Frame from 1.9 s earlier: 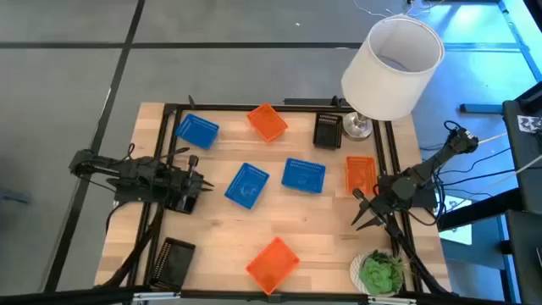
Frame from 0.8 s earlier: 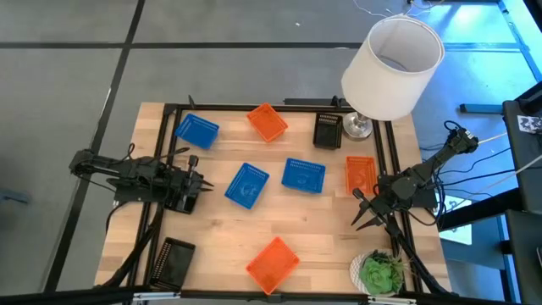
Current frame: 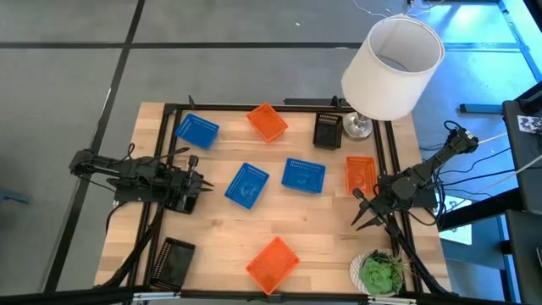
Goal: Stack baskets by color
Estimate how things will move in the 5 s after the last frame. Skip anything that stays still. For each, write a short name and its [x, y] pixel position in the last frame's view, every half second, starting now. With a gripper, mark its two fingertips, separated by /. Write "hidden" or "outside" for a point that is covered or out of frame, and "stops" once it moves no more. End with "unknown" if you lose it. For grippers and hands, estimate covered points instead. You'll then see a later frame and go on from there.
robot's left gripper: [213, 187]/[213, 190] [214, 186]/[213, 189] [211, 171]/[210, 174] [203, 175]/[204, 176] [205, 184]/[206, 186] [205, 191]/[206, 192] [196, 196]/[200, 198] [194, 230]/[198, 233] [187, 260]/[192, 262] [191, 261]/[195, 263] [192, 257]/[197, 259]

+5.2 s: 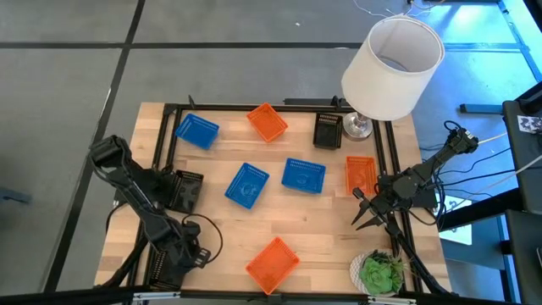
black plastic basket: [171, 264] [169, 257] [185, 213] [186, 197] [188, 196] [190, 198] [193, 198] [196, 197] stops
black plastic basket: [185, 191] [185, 191] [185, 191] [185, 191] [186, 193] [188, 195] [191, 197] [195, 196] stops
robot's left gripper: [191, 257]/[195, 258] [193, 250]/[193, 250] [207, 201]/[207, 201] [202, 185]/[202, 185] [199, 184]/[199, 184] [206, 191]/[206, 191] [216, 194]/[216, 194] [217, 193]/[218, 193] [215, 194]/[218, 196] [217, 193]/[220, 196] [216, 181]/[218, 184]

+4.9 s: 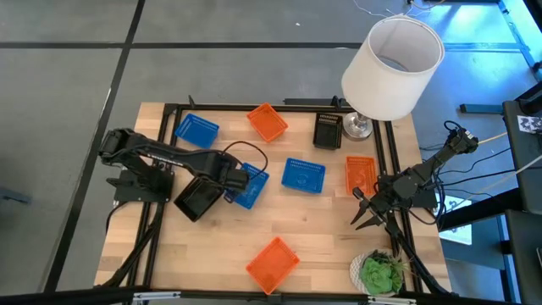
robot's right gripper: [355, 230]/[351, 225] [355, 230]/[351, 225] [355, 230]/[351, 225] [355, 230]/[351, 225] [355, 230]/[351, 225] [355, 230]/[351, 225] [355, 230]/[351, 225] [358, 228]/[354, 223] [346, 186]/[345, 180] [348, 157]/[350, 152] [338, 152]/[342, 148]

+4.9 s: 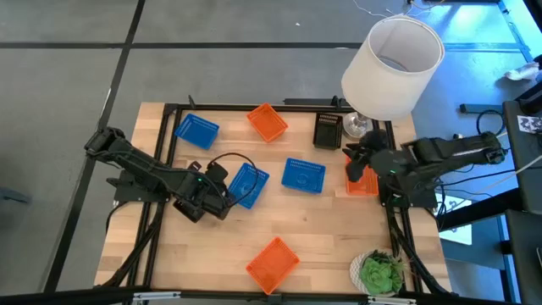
black plastic basket: [328, 130] [328, 130] [328, 130] [329, 130] [328, 126] [318, 122] [299, 123] [287, 132] [277, 142] [267, 152] [261, 154]
robot's left gripper: [221, 179]/[224, 182] [221, 183]/[224, 185] [222, 183]/[225, 186] [222, 183]/[225, 186] [222, 183]/[225, 186] [222, 185]/[224, 188] [203, 202]/[205, 204] [179, 226]/[182, 228] [179, 229]/[182, 231] [181, 219]/[185, 221] [183, 205]/[186, 207]
robot's right gripper: [342, 150]/[346, 146] [328, 143]/[333, 141] [314, 136]/[319, 135] [312, 137]/[316, 137] [314, 136]/[316, 135] [311, 138]/[312, 138] [303, 137]/[303, 137] [280, 161]/[280, 161] [277, 164]/[277, 163] [276, 168]/[276, 167] [275, 168]/[275, 168]

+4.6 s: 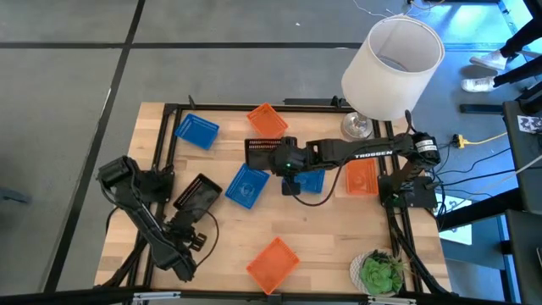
black plastic basket: [197, 198] [203, 189] [208, 180] [209, 178] [209, 178] [210, 178] [212, 179] [214, 179] [215, 178] [219, 178] [220, 178]
black plastic basket: [197, 198] [203, 189] [208, 180] [209, 178] [209, 178] [210, 178] [212, 179] [214, 179] [215, 178] [219, 178] [220, 178]
black plastic basket: [265, 154] [260, 153] [255, 153] [240, 160] [222, 170] [209, 178] [214, 179] [217, 177] stops
robot's left gripper: [181, 218]/[184, 220] [184, 202]/[188, 203] [191, 198]/[194, 200] [180, 228]/[183, 231] [176, 235]/[179, 237] [176, 235]/[179, 237] [176, 235]/[179, 237] [176, 235]/[179, 237] [176, 235]/[179, 237] [176, 235]/[179, 237] [180, 233]/[183, 236]
robot's right gripper: [276, 168]/[276, 168] [275, 168]/[275, 168] [270, 167]/[270, 167] [256, 171]/[256, 171] [237, 180]/[236, 180] [224, 183]/[224, 183] [233, 184]/[233, 184] [234, 178]/[234, 178] [234, 178]/[234, 177] [235, 179]/[231, 175] [255, 193]/[250, 189]

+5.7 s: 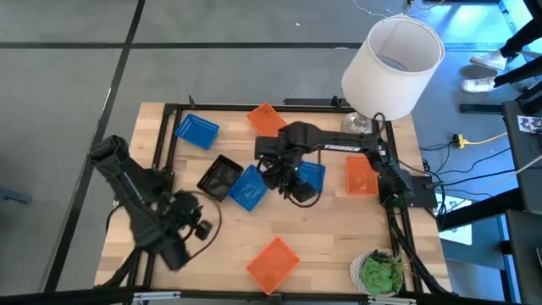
blue plastic basket: [197, 130] [197, 130] [197, 130] [197, 130] [197, 130] [197, 130] [195, 129] [193, 128] [201, 128] [217, 129] [243, 167]
robot's left gripper: [199, 202]/[202, 204] [204, 171]/[207, 173] [216, 148]/[219, 150] [217, 127]/[220, 128] [217, 128]/[220, 129] [218, 131]/[221, 132] [217, 129]/[220, 131] [213, 138]/[215, 139] [211, 138]/[211, 138] [228, 149]/[228, 149] [240, 192]/[240, 192]
robot's right gripper: [286, 199]/[282, 195] [292, 161]/[292, 154] [302, 146]/[303, 140] [315, 151]/[316, 145] [325, 152]/[326, 146] [329, 153]/[330, 147] [329, 153]/[330, 147] [329, 153]/[330, 147] [326, 149]/[327, 142] [329, 133]/[331, 127] [329, 131]/[332, 125]

